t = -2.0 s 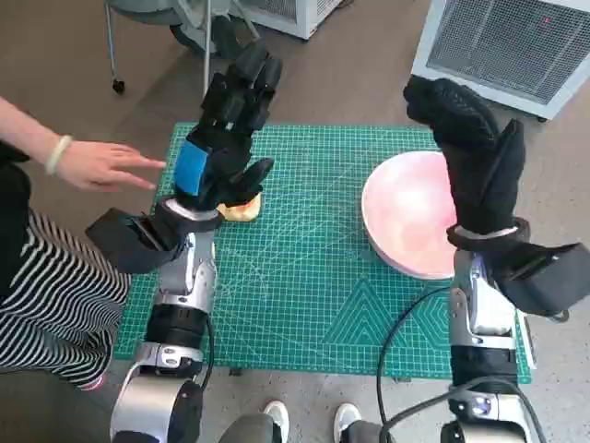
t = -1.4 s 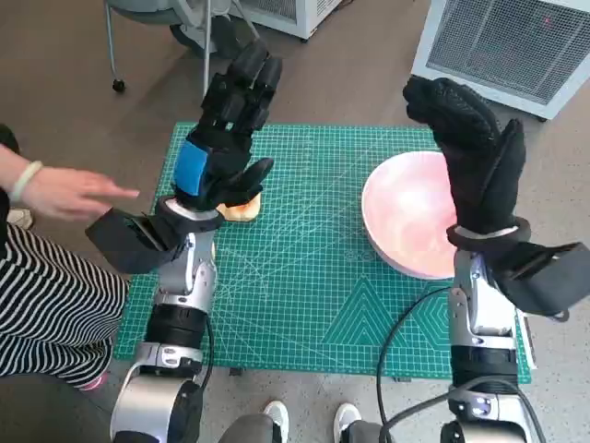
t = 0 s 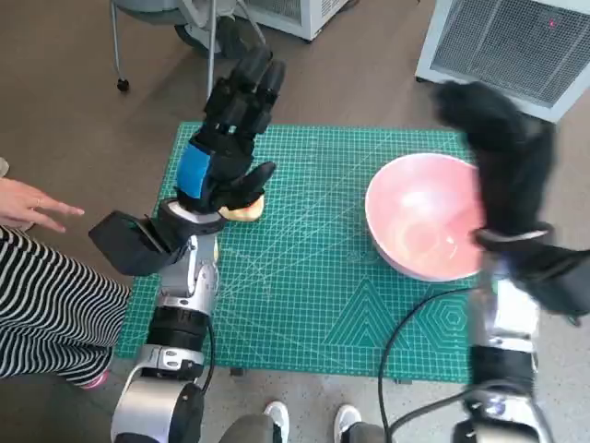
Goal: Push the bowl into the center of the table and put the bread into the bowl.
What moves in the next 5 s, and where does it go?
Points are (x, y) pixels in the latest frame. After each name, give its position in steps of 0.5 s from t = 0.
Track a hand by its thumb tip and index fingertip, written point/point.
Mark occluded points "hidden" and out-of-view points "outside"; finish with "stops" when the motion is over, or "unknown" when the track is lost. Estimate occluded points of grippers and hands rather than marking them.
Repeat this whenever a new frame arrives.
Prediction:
pink bowl: (432, 215) (432, 215) (432, 215) (432, 215) (432, 215) (432, 215) (417, 217) (393, 220) (367, 224) (356, 224) (349, 223)
left robot hand: (273, 166)/(279, 65) (265, 162)/(268, 65) (267, 164)/(271, 67) (263, 165)/(267, 69) (258, 168)/(262, 73) (254, 169)/(256, 74) stops
right robot hand: (548, 125)/(438, 92) (588, 168)/(579, 127) (588, 192)/(577, 160) (588, 199)/(570, 174) (579, 198)/(543, 177) (553, 185)/(509, 176) (523, 178)/(483, 173) (492, 168)/(454, 165) (464, 160)/(425, 158) (453, 155)/(415, 153) (447, 150)/(408, 148)
human hand: (32, 225)/(84, 212) (26, 218)/(77, 202) (19, 218)/(69, 204) (10, 212)/(59, 196) (6, 199)/(46, 178) (8, 192)/(29, 170) (8, 204)/(22, 194) (9, 210)/(21, 203) (8, 210)/(20, 202) (10, 212)/(22, 205) (11, 214)/(25, 209)

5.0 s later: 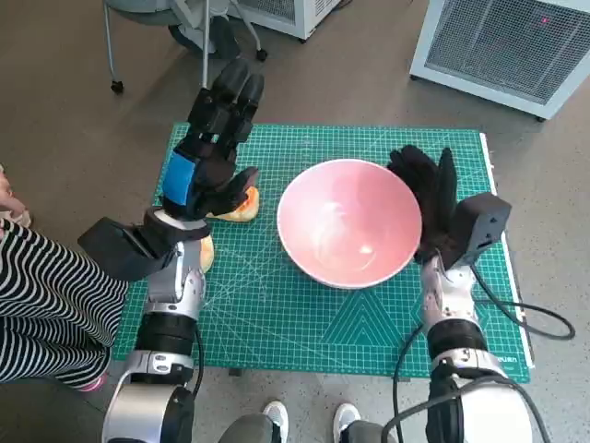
left robot hand: (255, 171)/(258, 78) (265, 171)/(270, 74) (275, 171)/(281, 70) (285, 171)/(293, 66) (287, 171)/(296, 64) (271, 169)/(281, 61) (241, 164)/(252, 55) (217, 165)/(230, 72) (212, 179)/(233, 99) (220, 190)/(244, 122) (226, 201)/(249, 140)
right robot hand: (447, 150)/(408, 148) (466, 138)/(410, 126) (484, 127)/(411, 103) (502, 115)/(413, 81) (499, 118)/(408, 84) (503, 118)/(410, 83) (511, 120)/(413, 82) (513, 122)/(415, 84) (514, 122)/(416, 83) (516, 122)/(419, 84) (522, 121)/(423, 83)
human hand: (11, 214)/(25, 209) (10, 214)/(23, 209) (9, 214)/(22, 209) (7, 214)/(20, 209) (5, 215)/(17, 209) (2, 226)/(8, 219) outside outside outside outside outside

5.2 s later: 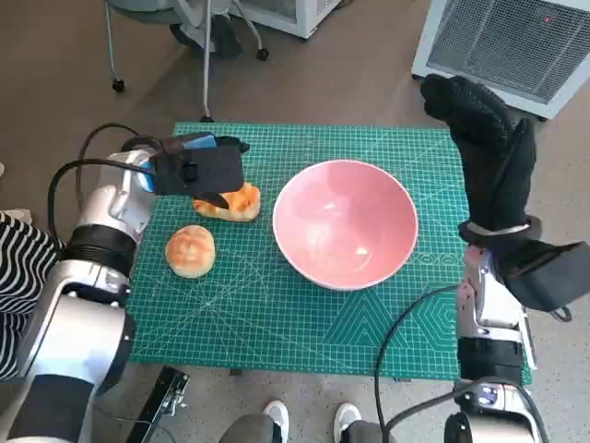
long striped bread: (227, 199) (227, 199) hidden (229, 204) (227, 206) (232, 172) (239, 128) (271, 152) (303, 175) (330, 198) (336, 220)
left robot hand: (228, 206)/(249, 147) (227, 218)/(247, 161) (225, 220)/(246, 168) (224, 224)/(248, 180) (224, 224)/(247, 186) (223, 191)/(251, 149) (222, 150)/(255, 103) (255, 174)/(292, 130) (289, 197)/(328, 156) (316, 219)/(358, 182) (319, 235)/(363, 200)
right robot hand: (525, 119)/(426, 82) (530, 117)/(429, 80) (530, 117)/(428, 80) (531, 117)/(429, 80) (532, 118)/(429, 81) (532, 121)/(430, 83) (533, 125)/(431, 86) (535, 127)/(433, 87) (537, 129)/(435, 89) (540, 131)/(438, 90) (544, 133)/(441, 90)

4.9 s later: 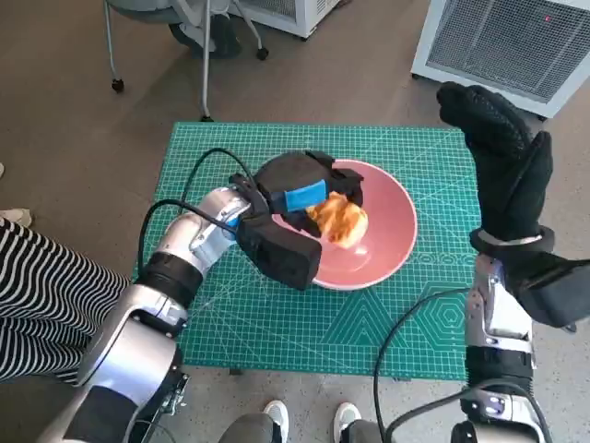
long striped bread: (335, 217) (342, 232) (349, 233) (347, 238) stops
round bread bun: hidden (191, 251) (191, 251) (191, 251) (191, 251) (191, 251) (191, 251) (191, 252) (194, 255) (211, 259) (222, 291)
left robot hand: (319, 234)/(360, 202) (317, 239)/(372, 192) (239, 229)/(296, 152) (178, 235)/(231, 147) (144, 253)/(195, 168) (159, 268)/(208, 192) (180, 276)/(225, 211) (191, 277)/(230, 229) (192, 260)/(222, 237) (200, 218)/(224, 203) (240, 183)/(262, 172)
right robot hand: (545, 133)/(442, 90) (539, 134)/(440, 91) (540, 138)/(440, 95) (538, 142)/(439, 100) (536, 143)/(436, 102) (537, 141)/(434, 102) (537, 139)/(434, 101) (540, 138)/(437, 99) stops

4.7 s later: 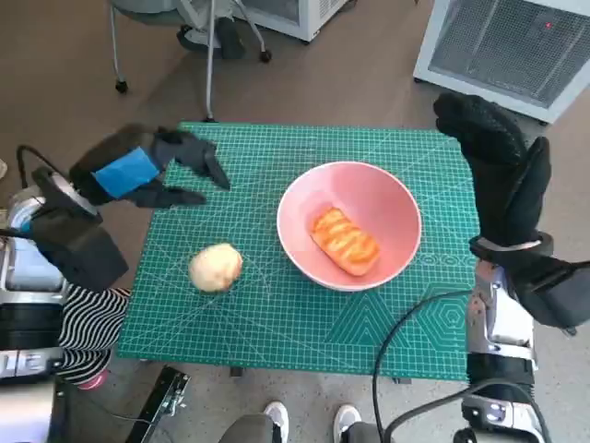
round bread bun: (215, 268) (227, 307) (235, 294) (230, 287) (229, 291) (230, 298) (230, 304) (230, 304) (230, 304) (233, 302) (231, 308)
left robot hand: (205, 199)/(228, 187) (264, 172)/(285, 162) (282, 178)/(303, 169) (248, 210)/(288, 183) (225, 243)/(275, 204) (207, 276)/(265, 227) (194, 305)/(257, 248) (199, 319)/(260, 266) (206, 332)/(265, 282) (221, 330)/(274, 282) (220, 333)/(266, 302)
right robot hand: (543, 138)/(439, 100) (544, 137)/(440, 99) (552, 145)/(446, 105) (558, 147)/(452, 105) (554, 146)/(450, 105) (548, 145)/(445, 106) (543, 144)/(441, 107) (545, 143)/(442, 107) (547, 142)/(442, 106) stops

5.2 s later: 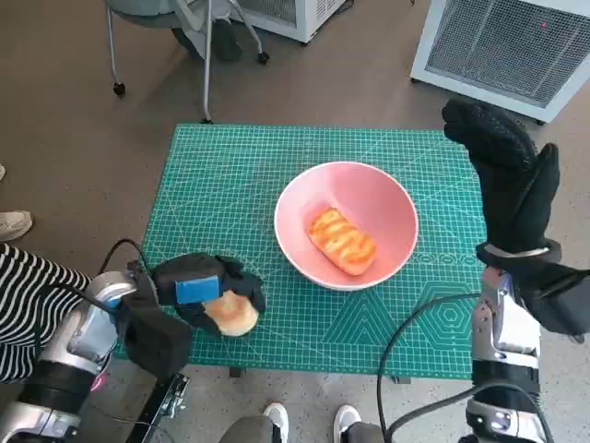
round bread bun: (230, 310) (227, 276) (275, 179) (328, 162) (337, 186) (349, 195) (361, 205) (374, 211) stops
left robot hand: (219, 334)/(263, 309) (214, 297)/(261, 276) (258, 205)/(310, 167) (323, 193)/(371, 156) (333, 214)/(377, 184) (336, 213)/(381, 158) (340, 212)/(385, 132) (319, 171)/(345, 76) (299, 145)/(313, 38) (288, 153)/(308, 41) (283, 156)/(301, 44)
right robot hand: (551, 145)/(447, 107) (551, 143)/(447, 106) (552, 138)/(447, 102) (553, 138)/(448, 102) (561, 139)/(454, 100) (565, 139)/(456, 97) (568, 138)/(458, 95) (567, 125)/(447, 80) (560, 115)/(435, 68) (544, 114)/(425, 66) (534, 114)/(419, 66)

